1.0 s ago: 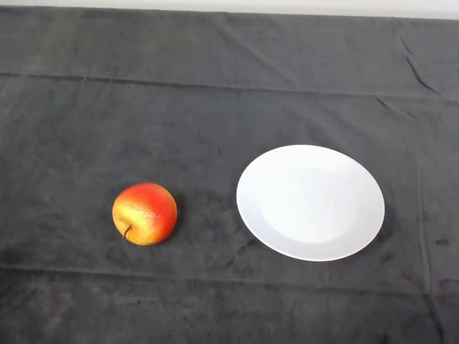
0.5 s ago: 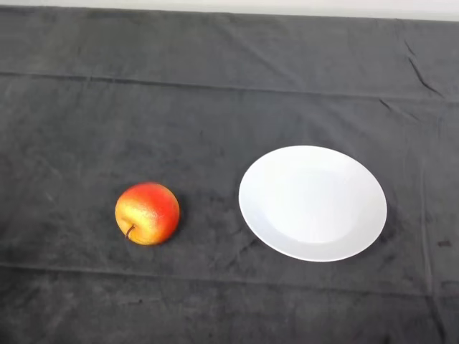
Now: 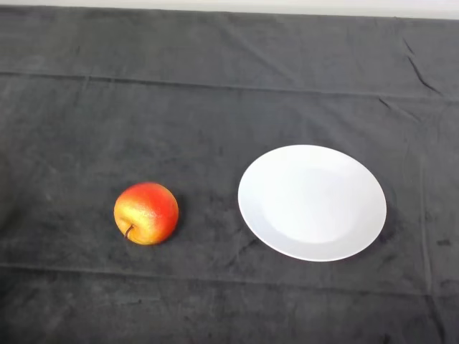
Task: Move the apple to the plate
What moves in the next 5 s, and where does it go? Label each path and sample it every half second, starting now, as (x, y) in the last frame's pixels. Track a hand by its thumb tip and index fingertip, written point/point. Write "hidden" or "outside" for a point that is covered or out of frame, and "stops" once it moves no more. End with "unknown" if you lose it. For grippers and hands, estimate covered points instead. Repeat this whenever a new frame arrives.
red and yellow apple: (145, 214) (145, 214) (145, 214) (145, 214) (145, 214) (151, 216) (164, 182) (222, 156) (263, 181) (296, 184) (295, 200)
black robot hand: outside (48, 193)/(0, 79) (122, 199)/(0, 72) (167, 244)/(74, 97) (179, 272)/(103, 139) (176, 248)/(158, 176) (186, 216)/(173, 143) (240, 191)/(235, 114) (276, 219)/(283, 141) (306, 224)/(320, 145) (303, 240)/(319, 161)

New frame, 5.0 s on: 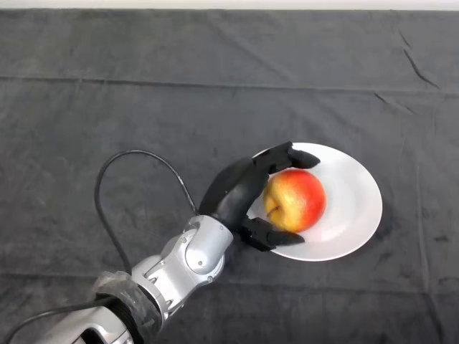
red and yellow apple: (295, 200) (301, 192) (298, 188) stops
black robot hand: (303, 240)/(319, 161) (302, 247)/(296, 102) (261, 201)/(235, 49) (197, 181)/(135, 26) (109, 179)/(0, 47) (44, 193)/(0, 79) (37, 207)/(0, 93) (29, 211)/(0, 97) (27, 211)/(0, 97) stops

